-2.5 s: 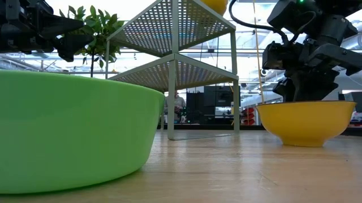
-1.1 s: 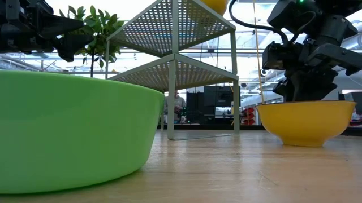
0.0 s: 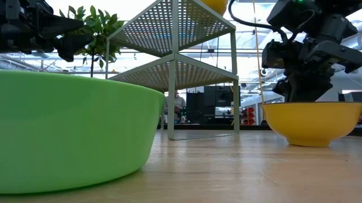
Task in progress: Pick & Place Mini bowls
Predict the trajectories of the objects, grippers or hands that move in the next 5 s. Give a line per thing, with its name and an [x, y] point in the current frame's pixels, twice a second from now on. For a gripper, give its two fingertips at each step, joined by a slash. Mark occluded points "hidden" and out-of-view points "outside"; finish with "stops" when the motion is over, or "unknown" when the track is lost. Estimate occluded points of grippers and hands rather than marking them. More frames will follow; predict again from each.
robot's right gripper: [286, 119]/[285, 119] [286, 119]/[285, 119] [286, 119]/[285, 119] [286, 119]/[285, 119] [286, 119]/[285, 119] [286, 119]/[285, 119] [285, 118]/[284, 118] [285, 118]/[284, 118] [284, 101]/[283, 101] [281, 85]/[281, 85] [272, 44]/[261, 55]

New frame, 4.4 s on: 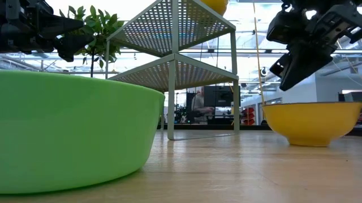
small yellow bowl: [312, 123] [312, 122] [312, 122] [311, 122] [311, 122] [311, 122] [314, 122] [314, 122] [325, 122] hidden hidden
robot's right gripper: [281, 85]/[281, 85] [279, 66]/[270, 73] [290, 82]/[281, 84] [296, 108]/[286, 109] [298, 113]/[291, 114] [291, 111]/[290, 112] [286, 110]/[284, 111] [290, 116]/[287, 117] [294, 115]/[294, 115] [292, 91]/[292, 91] [280, 42]/[280, 42]

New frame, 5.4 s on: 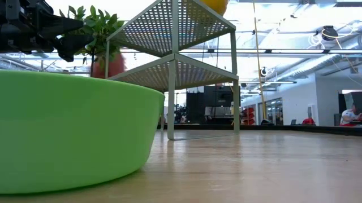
robot's right gripper: outside outside outside outside outside [212, 3]/[212, 4] [212, 1]/[212, 4] outside outside outside [285, 16]/[285, 16]

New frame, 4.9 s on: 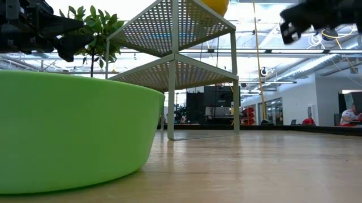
robot's left gripper: [95, 37]/[84, 24] [95, 37]/[84, 24] [95, 37]/[84, 24] [94, 35]/[84, 21] outside outside outside outside outside outside outside
robot's right gripper: [282, 7]/[282, 7] [290, 37]/[290, 37] [292, 18]/[292, 18] [291, 24]/[291, 24] [283, 33]/[283, 33] [282, 38]/[282, 38] stops

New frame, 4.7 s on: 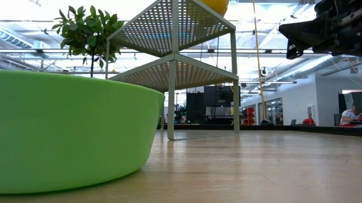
robot's left gripper: outside outside [25, 139]/[44, 130] [39, 140]/[51, 128] outside outside outside outside outside outside [24, 29]/[24, 29]
robot's right gripper: [282, 37]/[282, 37] [282, 36]/[282, 36] [282, 37]/[282, 37] [282, 37]/[282, 37] [278, 45]/[278, 45] [278, 47]/[278, 47] [278, 47]/[278, 47] [278, 47]/[278, 47] [279, 51]/[279, 51] stops

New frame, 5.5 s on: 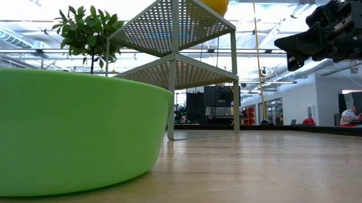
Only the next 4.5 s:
robot's left gripper: outside outside [134, 20]/[134, 20] [136, 27]/[137, 27] [129, 27]/[138, 21] outside [85, 12]/[87, 4] [58, 80]/[60, 80] [47, 102]/[50, 104] [50, 109]/[53, 110]

